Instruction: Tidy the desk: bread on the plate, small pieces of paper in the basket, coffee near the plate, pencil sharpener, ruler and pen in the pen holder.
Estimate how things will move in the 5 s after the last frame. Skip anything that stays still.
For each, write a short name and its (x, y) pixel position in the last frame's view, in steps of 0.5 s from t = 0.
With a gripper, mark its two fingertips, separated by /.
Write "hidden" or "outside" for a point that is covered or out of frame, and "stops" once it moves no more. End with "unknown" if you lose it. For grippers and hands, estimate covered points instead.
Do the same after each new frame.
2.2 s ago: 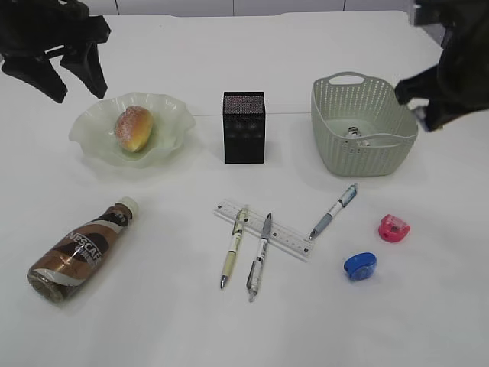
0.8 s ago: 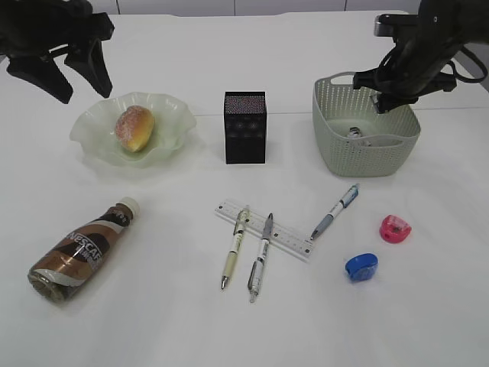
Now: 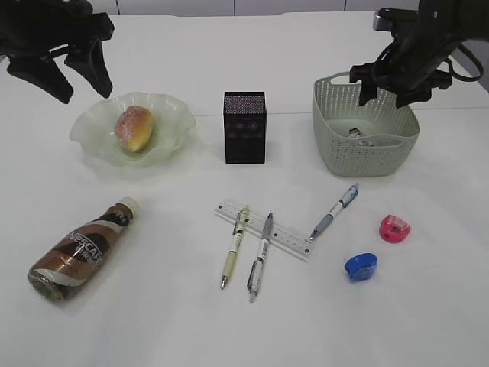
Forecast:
robot's left gripper: (75, 97)/(108, 93) (75, 97)/(108, 94) (72, 87)/(105, 84) (80, 94)/(116, 94) (54, 165)/(92, 170) (67, 204)/(107, 211) (70, 222)/(108, 231) (75, 239)/(111, 251) (87, 234)/(122, 244) (92, 236)/(121, 245) (99, 238)/(114, 242)
robot's right gripper: (363, 100)/(397, 102) (378, 53)/(417, 57) (403, 31)/(446, 30) outside (480, 43)/outside outside outside stops

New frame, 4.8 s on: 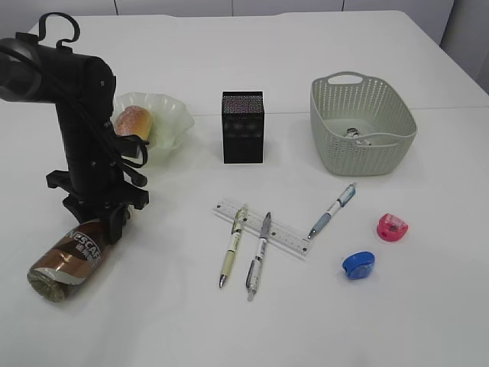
brown Nescafe coffee bottle: (79, 251) (82, 232) (70, 176) (51, 173) (61, 152) (78, 129) (92, 164) (98, 165) (102, 165) (107, 166) (109, 166)
robot's left gripper: (99, 238)/(114, 242) (101, 222)/(116, 226) (91, 152)/(107, 156) (45, 164)/(63, 165) (54, 94)/(73, 95) (79, 106)/(96, 108) (98, 145)/(113, 148) (103, 146)/(119, 148) (111, 148)/(126, 150) (110, 148)/(138, 152) (100, 114)/(130, 120)

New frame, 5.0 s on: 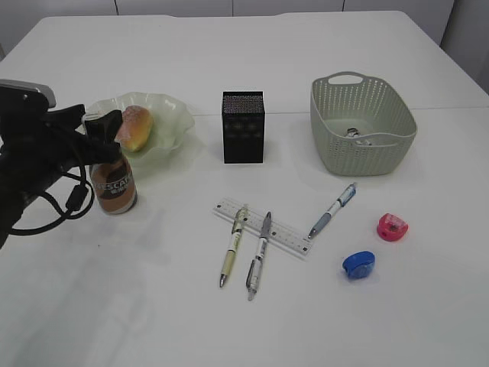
robot's left gripper: (101, 117)/(131, 122) (84, 92)/(116, 99) (30, 66)/(64, 71) outside outside outside stops

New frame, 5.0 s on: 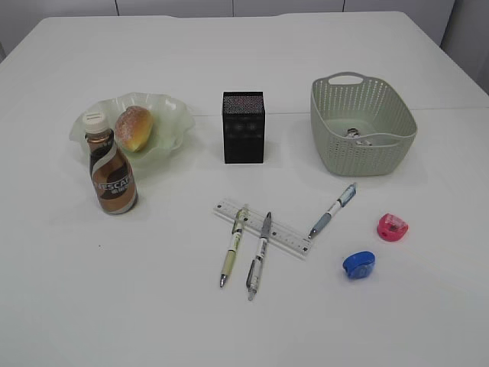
robot's right gripper: outside outside outside outside outside (480, 110)/outside (430, 157)/(484, 181) (397, 170)/(442, 197) (381, 196)/(421, 221) (376, 209)/(413, 234) (381, 219)/(418, 243)

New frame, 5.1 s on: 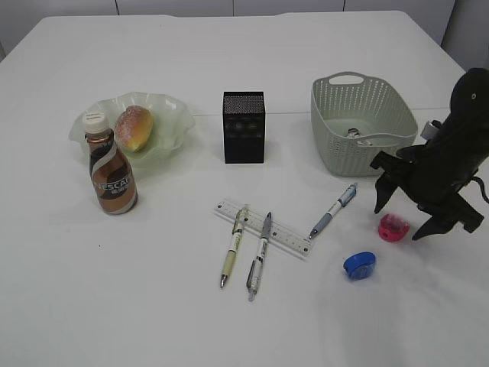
pink pencil sharpener: (393, 228) (393, 228) (394, 228) (396, 230) (398, 231) (399, 232) (399, 232) (403, 236) (402, 236) (418, 242) (442, 250)
robot's right gripper: (380, 213)/(415, 238) (377, 215)/(411, 240) (377, 214)/(411, 240) (382, 220)/(417, 246) (385, 228)/(420, 254) (385, 228)/(420, 254) (385, 228)/(420, 254) (390, 232)/(414, 250) (392, 232)/(413, 248) (407, 253)/(434, 262) (433, 263)/(460, 261)

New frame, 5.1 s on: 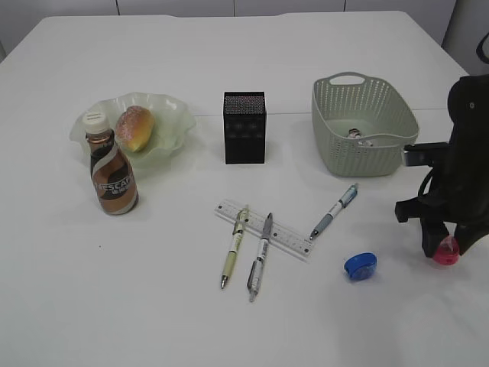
pink pencil sharpener: (445, 251) (443, 182) (393, 136) (337, 94) (299, 69) (263, 68) (252, 74) (249, 83) (248, 87) hidden hidden
robot's right gripper: (433, 256)/(459, 254) (436, 180)/(460, 173) (384, 138)/(405, 131) (321, 95)/(342, 88) (288, 58)/(308, 55) (244, 64)/(262, 59) (244, 71)/(262, 70) (241, 82)/(259, 82) (238, 85)/(258, 84) (234, 88)/(257, 87) (213, 74)/(235, 74)

